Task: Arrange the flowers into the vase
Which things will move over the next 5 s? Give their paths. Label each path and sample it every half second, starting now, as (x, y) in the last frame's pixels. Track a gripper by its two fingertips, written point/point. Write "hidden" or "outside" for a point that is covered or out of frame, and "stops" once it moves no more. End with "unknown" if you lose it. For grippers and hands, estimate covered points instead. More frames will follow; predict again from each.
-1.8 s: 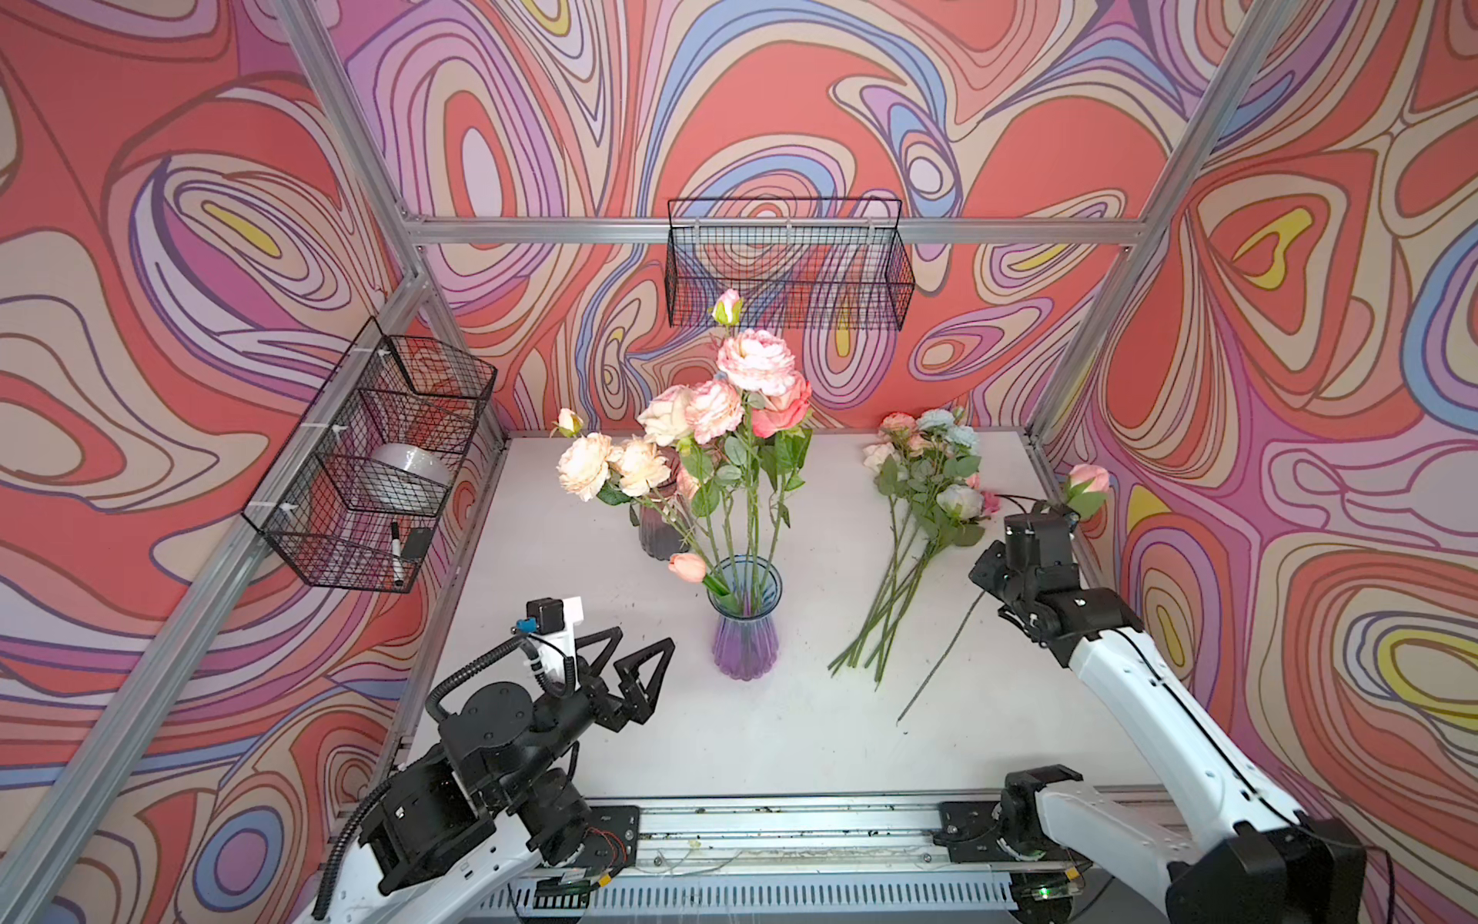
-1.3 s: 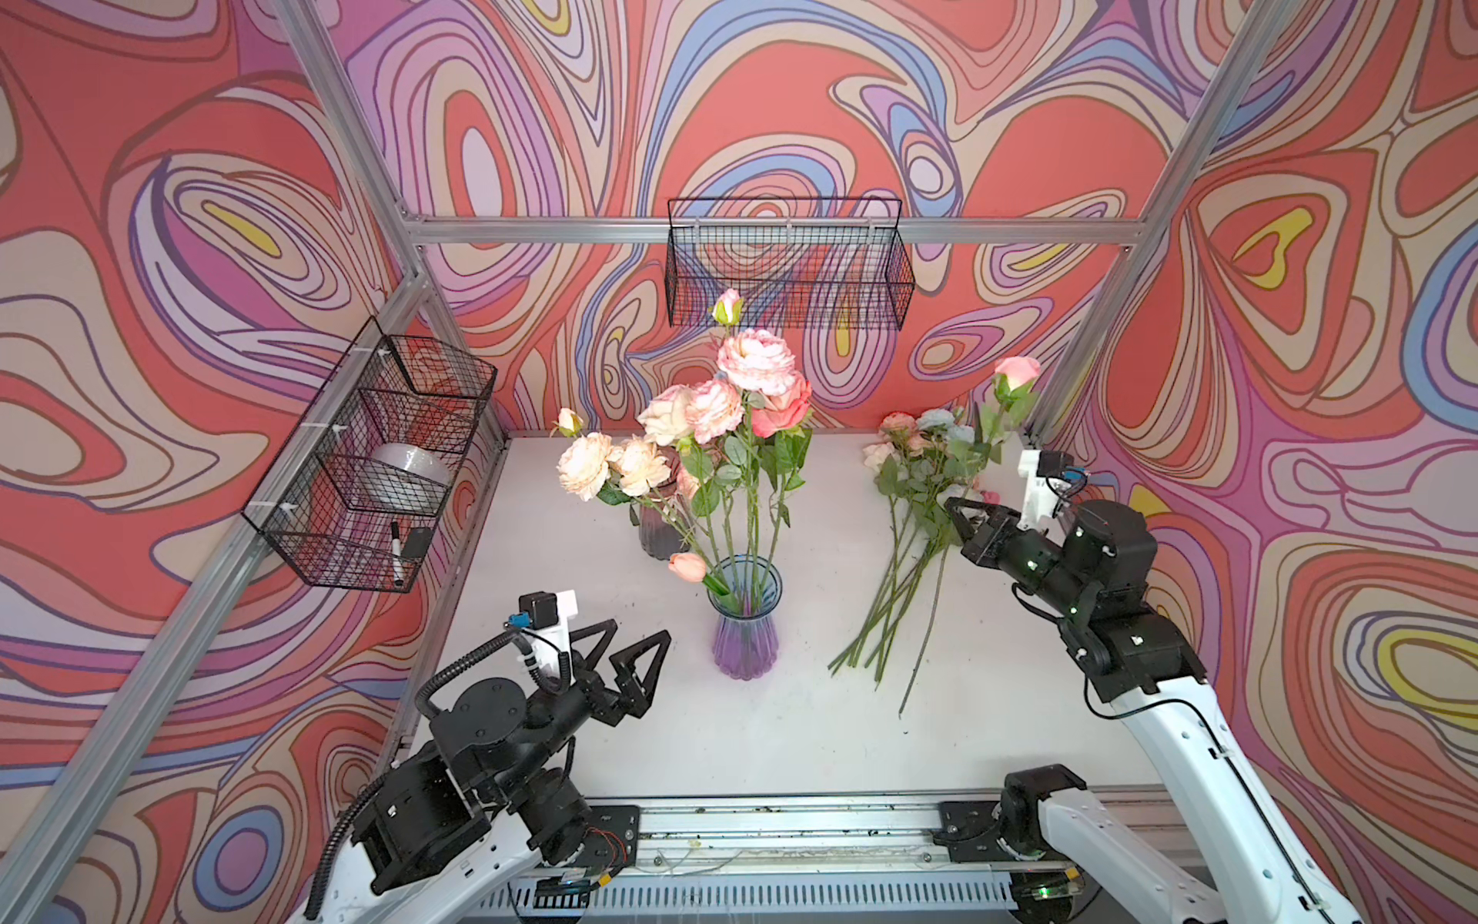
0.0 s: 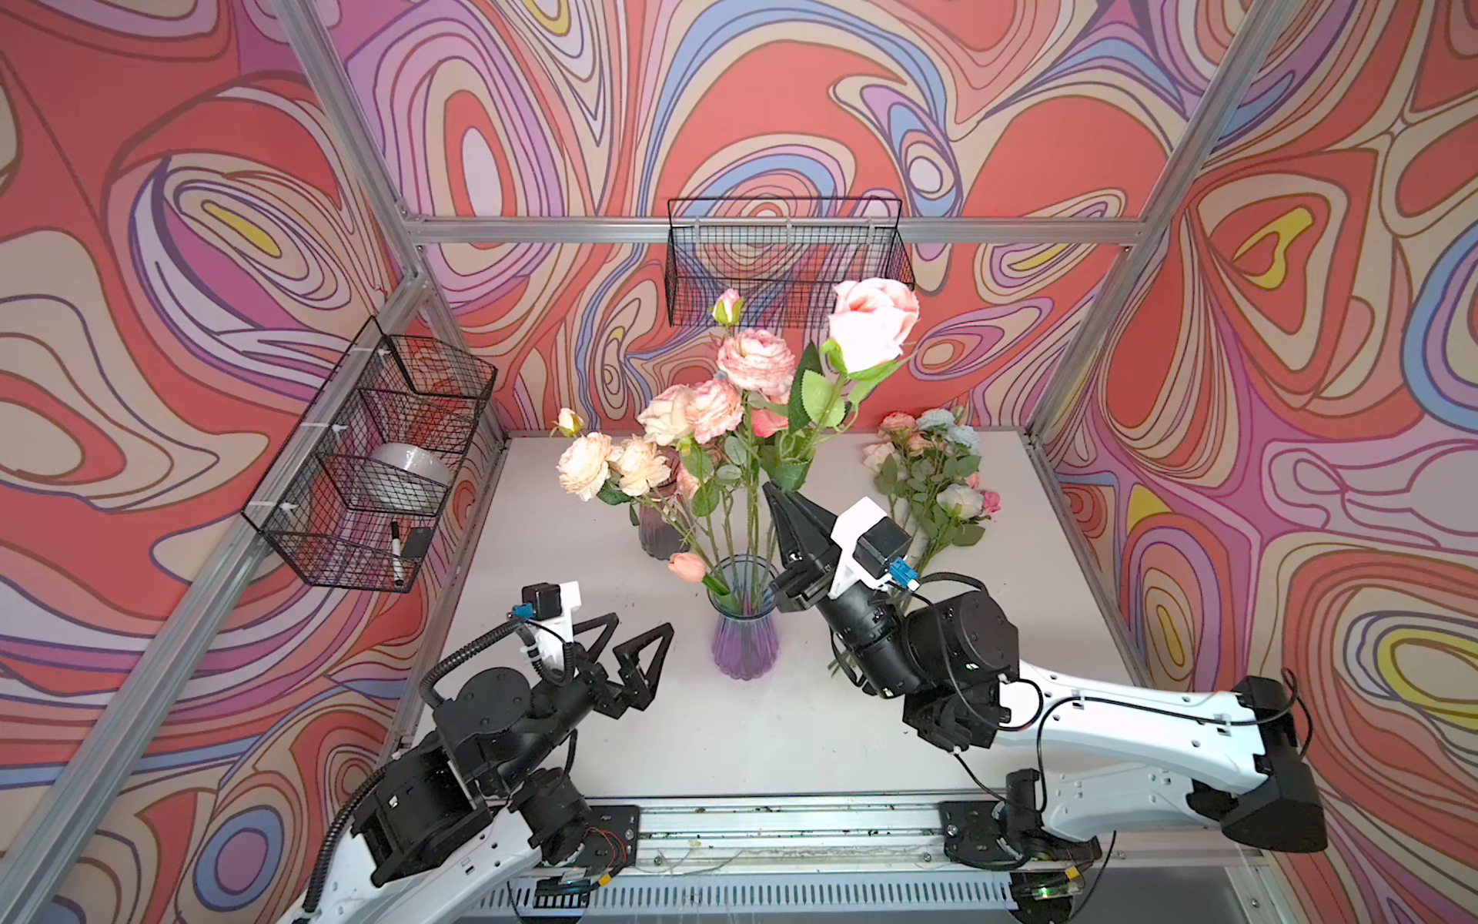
pink rose stem: (822, 411) (806, 430) (788, 482) (797, 517) (804, 520) (804, 520) (804, 520) (804, 518) (808, 511) (816, 498) (820, 474)
purple glass vase with bouquet: (744, 619) (744, 619) (744, 619) (744, 619) (744, 619) (744, 619) (744, 619) (744, 619) (748, 615) (756, 603) (760, 576)
robot's left gripper: (619, 616)/(671, 628) (619, 615)/(670, 626) (622, 615)/(674, 626) (624, 615)/(677, 626) (623, 616)/(674, 627) (638, 662)/(681, 660) (648, 690)/(691, 681) (688, 679)/(721, 673) (698, 668)/(725, 662) (707, 657)/(734, 651) (723, 622)/(748, 616)
robot's right gripper: (770, 482)/(770, 482) (767, 484)/(767, 484) (756, 533)/(756, 533) (758, 558)/(784, 546) (775, 587)/(803, 572) (783, 655)/(809, 640) (763, 706)/(805, 682) (754, 704)/(789, 683) (751, 688)/(783, 672) (754, 668)/(788, 655) (759, 633)/(791, 625)

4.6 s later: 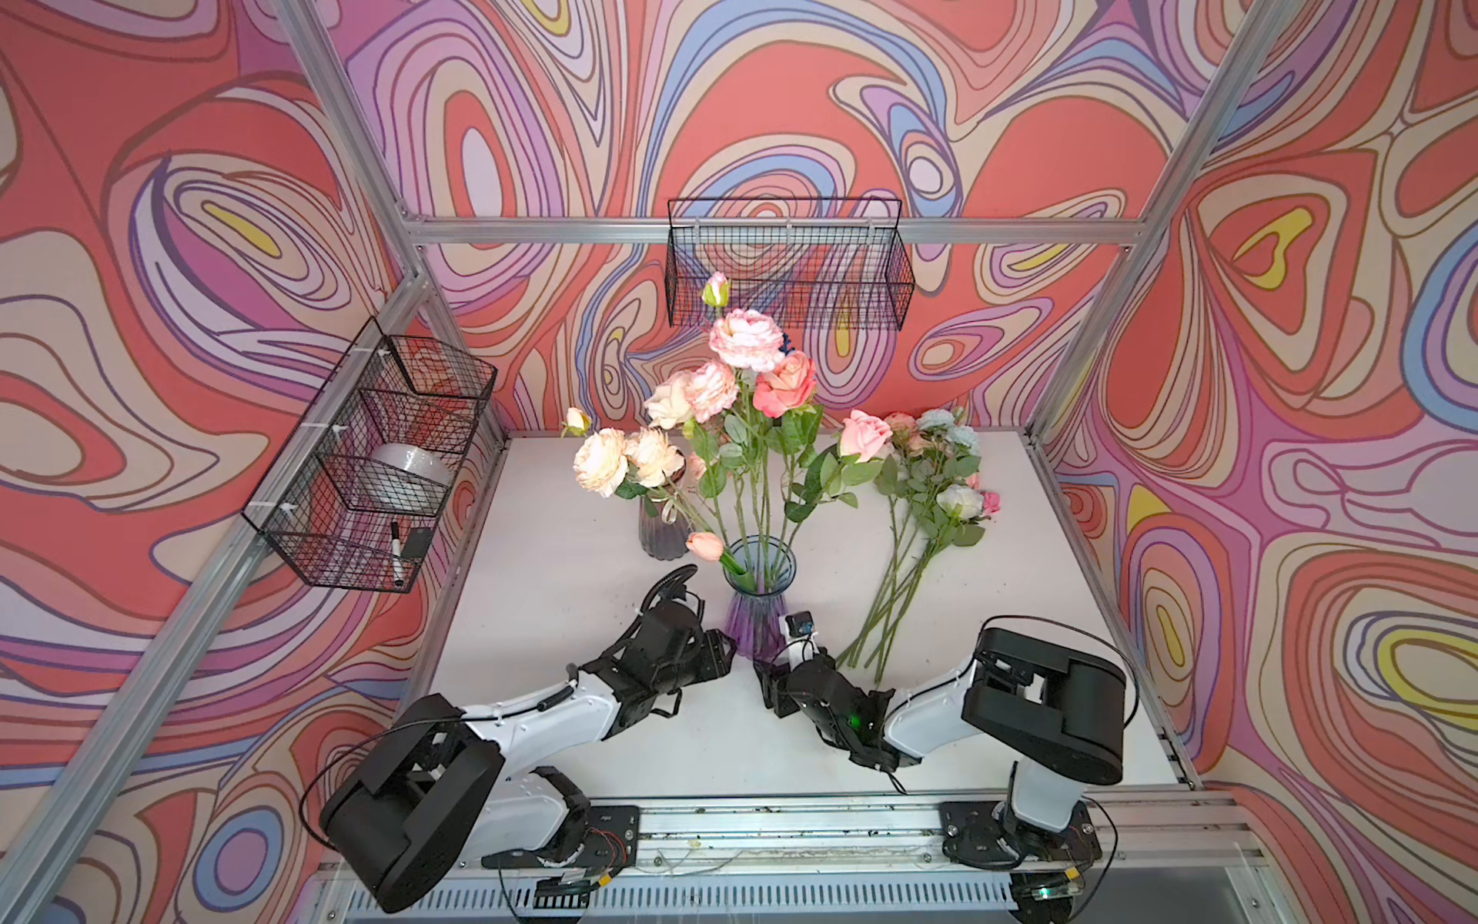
pink rose stem: (817, 494) (820, 469) (823, 445) (823, 427) stops
purple glass vase with bouquet: (757, 598) (760, 570) (763, 541) (763, 520) (760, 510) stops
red glass vase with ribbon: (661, 504) (661, 504) (661, 504) (661, 504) (661, 504) (661, 504) (661, 504) (661, 504) (664, 516) (678, 567) (723, 615)
robot's left gripper: (710, 651)/(736, 644) (726, 615)/(750, 608) (728, 596)/(751, 589) (708, 618)/(732, 610) (681, 640)/(708, 629) (666, 622)/(697, 608) (616, 520)/(644, 497) (621, 488)/(643, 473) (627, 482)/(632, 479) (638, 540)/(643, 538) (700, 576)/(704, 575)
robot's right gripper: (755, 662)/(789, 650) (759, 625)/(790, 619) (758, 596)/(787, 591) (754, 576)/(782, 573) (747, 561)/(775, 559) (754, 577)/(787, 575) (759, 609)/(791, 604) (802, 610)/(835, 608) (843, 615)/(877, 616) (863, 614)/(899, 616) (868, 618)/(906, 620)

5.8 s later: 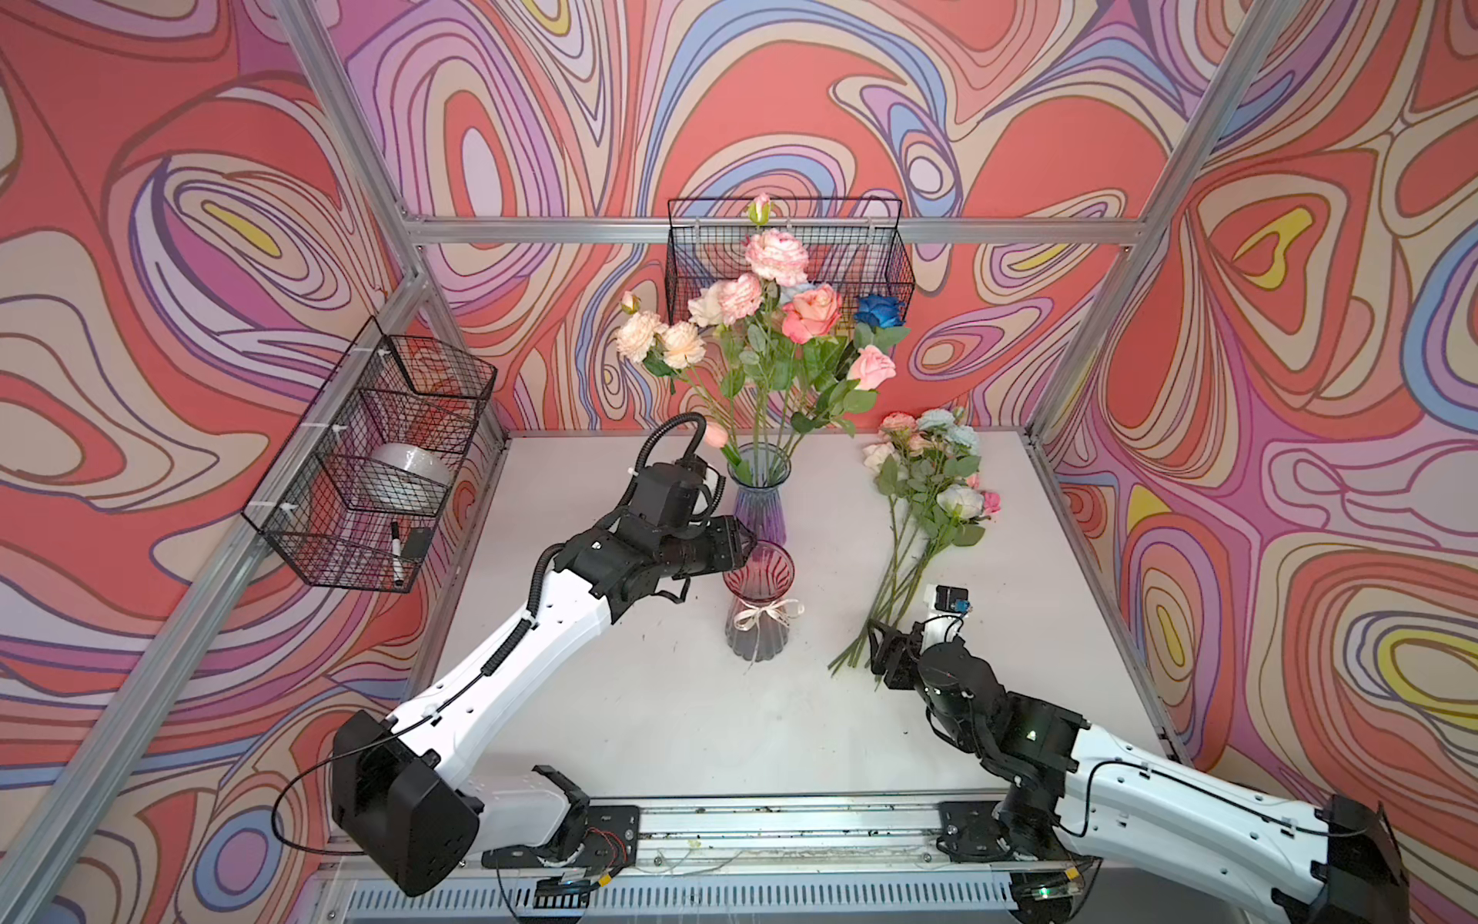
coral pink peony stem: (898, 513) (898, 513) (898, 513) (898, 513) (898, 513) (909, 503) (931, 478) (968, 420) (1027, 291) (734, 257) (654, 294)
robot's left gripper: (733, 544)/(758, 540) (692, 521)/(743, 516) (653, 618)/(701, 615) (643, 631)/(689, 629) (641, 634)/(688, 631) (639, 635)/(686, 632) (638, 636)/(685, 631) (632, 635)/(680, 628) (626, 625)/(674, 620) stops
robot's right gripper: (870, 622)/(912, 625) (863, 606)/(902, 612) (911, 563)/(933, 573) (891, 535)/(904, 542) (892, 543)/(899, 546) (912, 533)/(912, 533) (925, 524)/(925, 524) (957, 529)/(957, 529) (976, 464)/(976, 464) (772, 443)/(772, 443) (713, 416)/(713, 416)

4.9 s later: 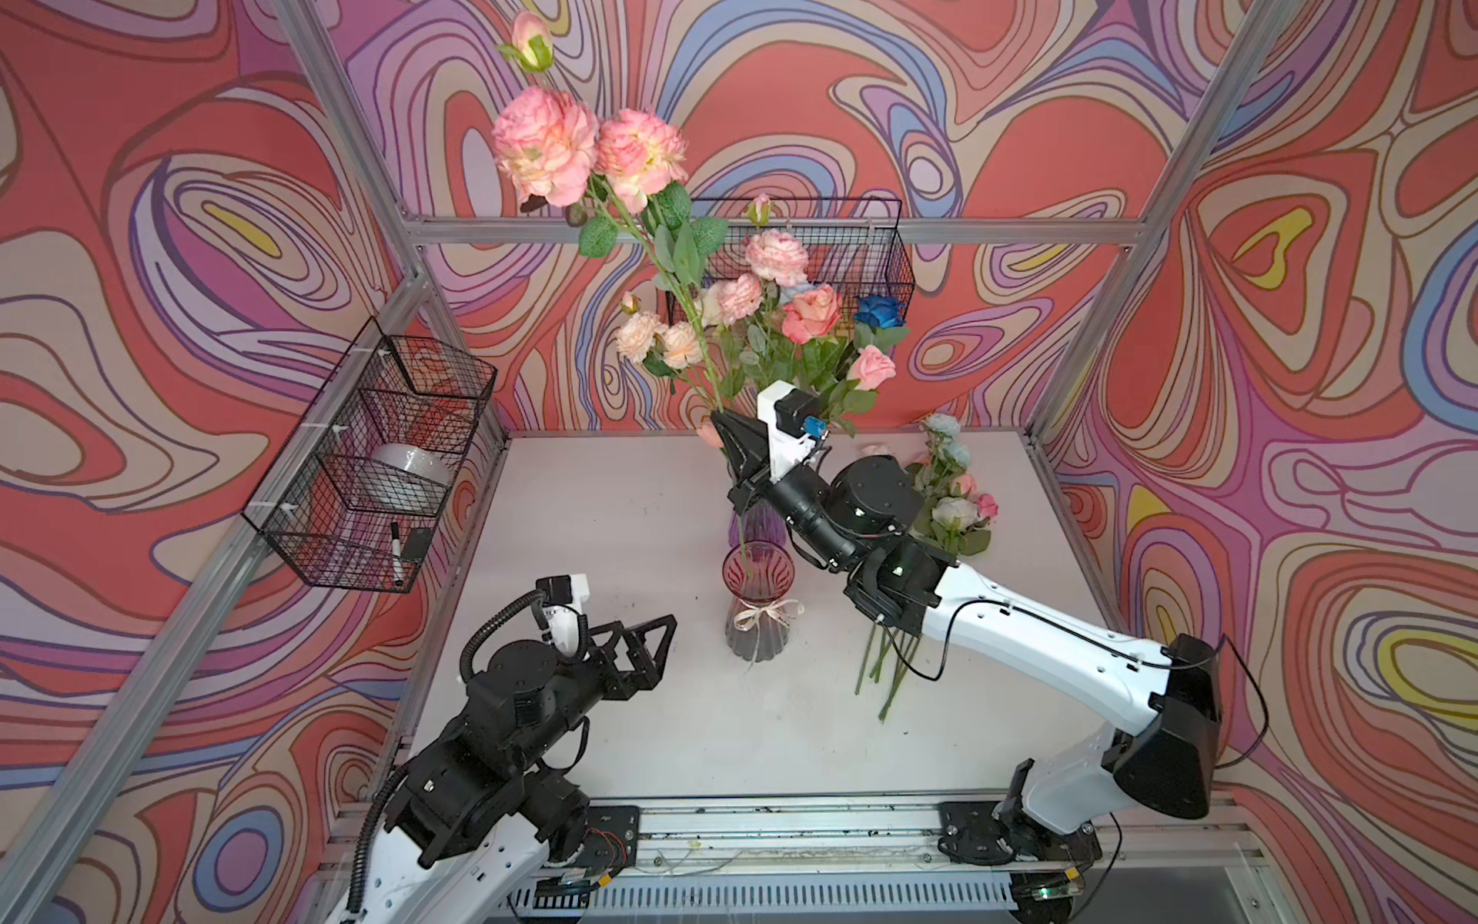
coral pink peony stem: (654, 277) (654, 407) (673, 431) stops
light blue peony stem: (926, 513) (926, 513) (926, 513) (926, 513) (926, 513) (926, 513) (926, 513) (927, 516) (937, 508) (959, 495) (987, 486)
robot's right gripper: (715, 412)/(715, 412) (722, 501)/(722, 501) (736, 532)/(742, 527) (751, 558)/(772, 539) (835, 578)/(865, 575) (879, 563)/(900, 572) (894, 537)/(911, 548) (900, 546)/(903, 548) (911, 535)/(911, 535) (921, 547)/(921, 547) (942, 541)/(942, 541)

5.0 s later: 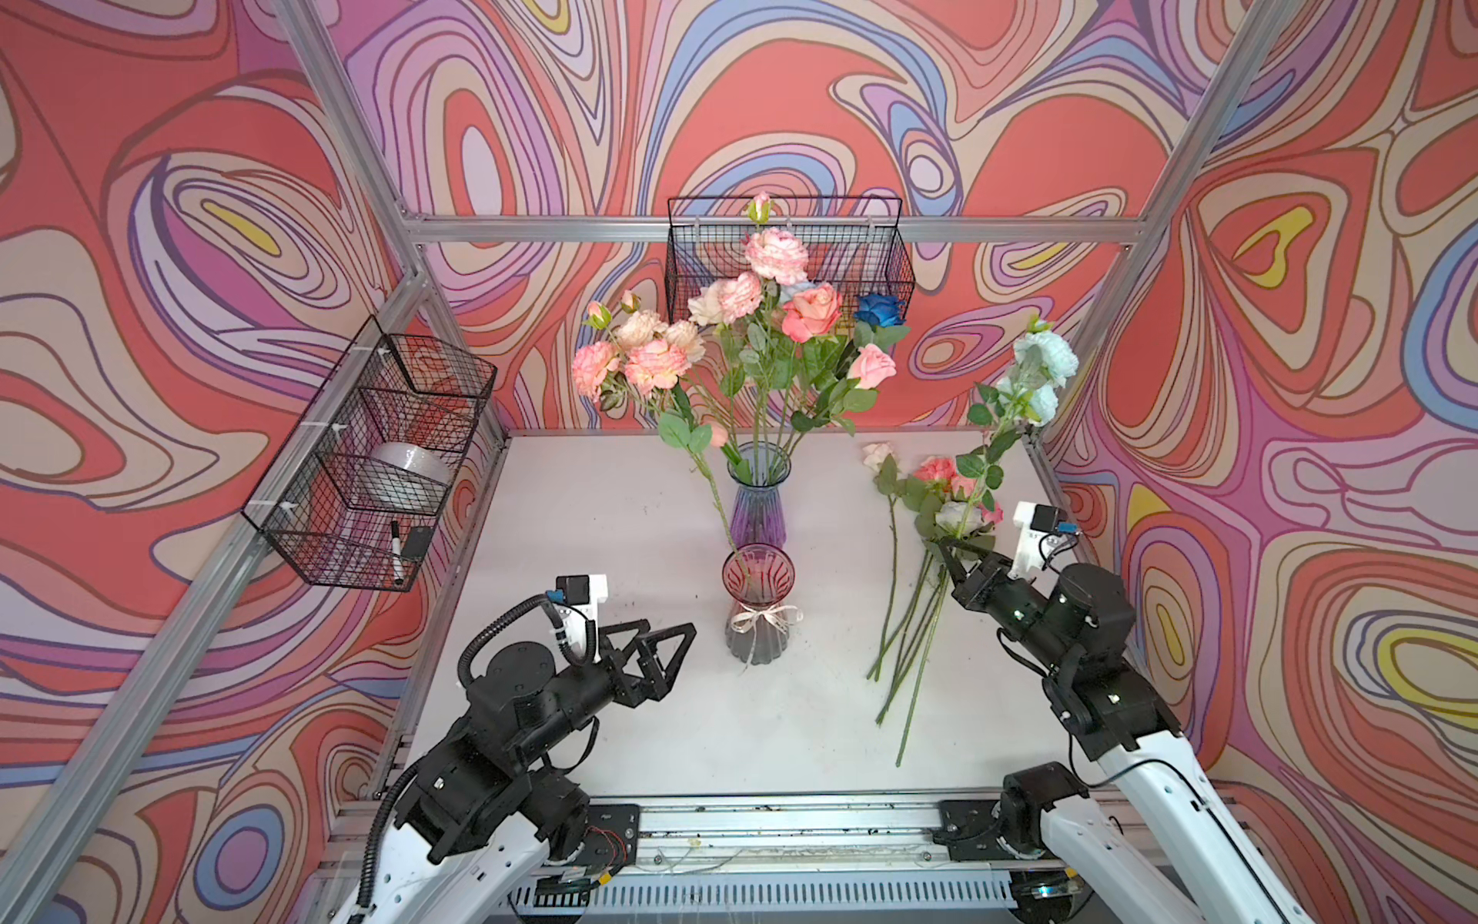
light blue peony stem: (988, 485) (877, 480) (765, 475) (723, 463) (714, 466) (681, 365) (694, 272) (744, 393) (679, 434) stops
robot's left gripper: (650, 625)/(693, 630) (691, 612)/(723, 631) (715, 584)/(731, 608) (726, 575)/(736, 591) (732, 564)/(734, 567) (714, 498)/(716, 501) (721, 414)/(724, 417) (742, 486)/(745, 488) (707, 495)/(738, 507) (643, 468)/(690, 490) (633, 574)/(678, 586)
robot's right gripper: (942, 541)/(942, 541) (910, 515)/(910, 515) (760, 595)/(760, 595) (721, 598)/(721, 598) (713, 605)/(713, 605) (786, 596)/(795, 566) (831, 589)/(843, 558) (838, 590)/(851, 560) (832, 590)/(847, 561) (844, 580)/(864, 558) (850, 563)/(877, 567)

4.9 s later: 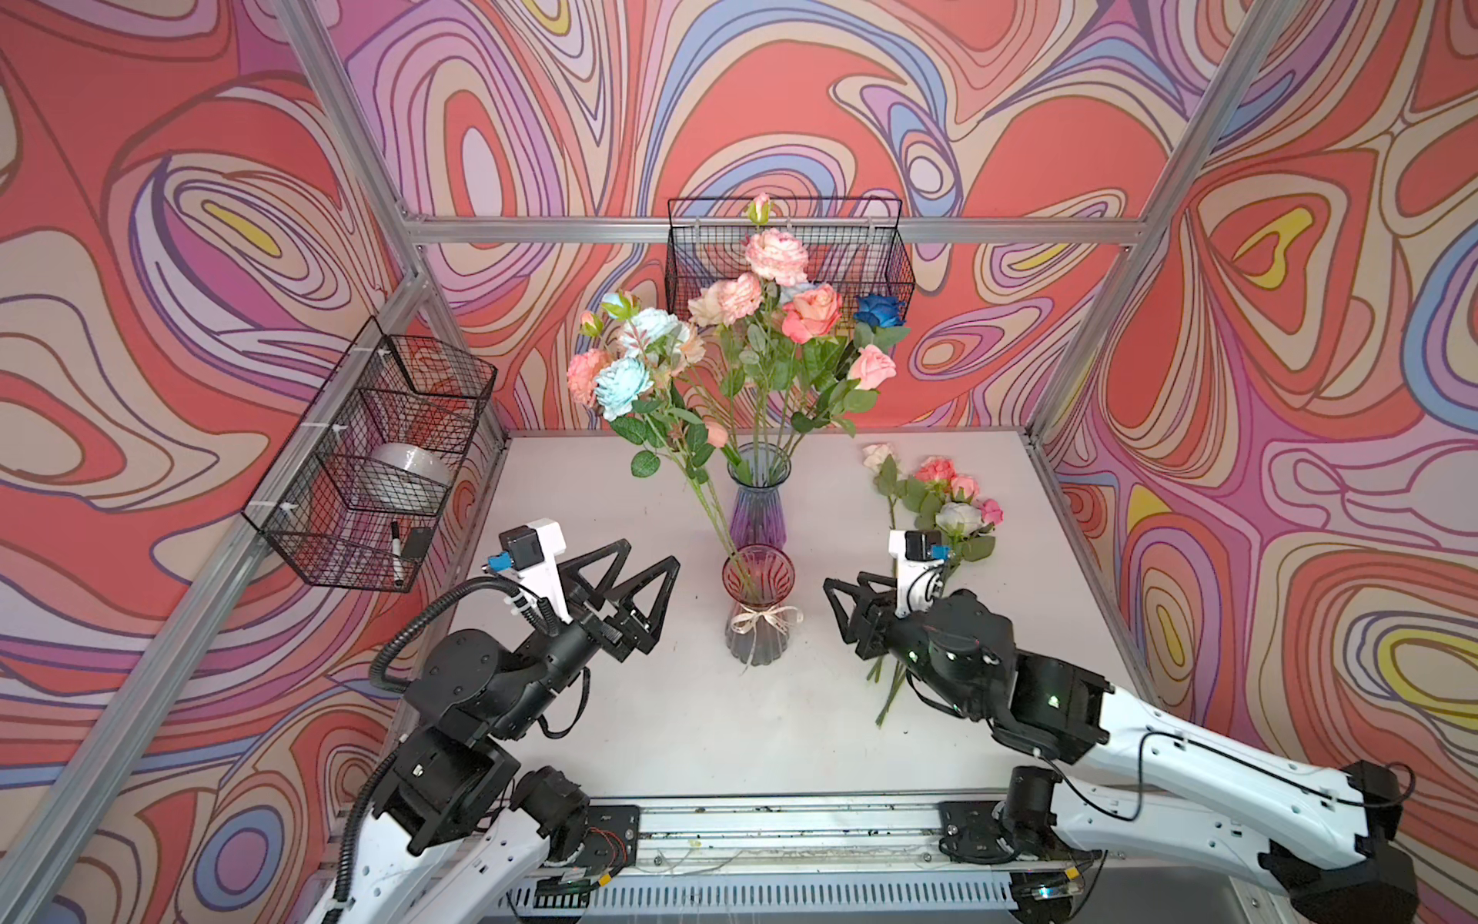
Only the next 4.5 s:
white rose stem: (935, 580) (935, 580) (935, 580) (935, 580) (936, 579) (941, 577) (945, 574) (946, 584) (951, 620) (956, 626)
robot's left gripper: (631, 545)/(676, 563) (639, 617)/(680, 620) (638, 630)/(678, 630) stops
robot's right gripper: (828, 580)/(858, 575) (888, 567)/(909, 578) (900, 562)/(919, 570) (939, 589)/(954, 598) (939, 598)/(945, 602) (938, 596)/(940, 598) (950, 583)/(950, 583) (960, 568)/(960, 568) (942, 593)/(962, 602) (947, 618)/(970, 628)

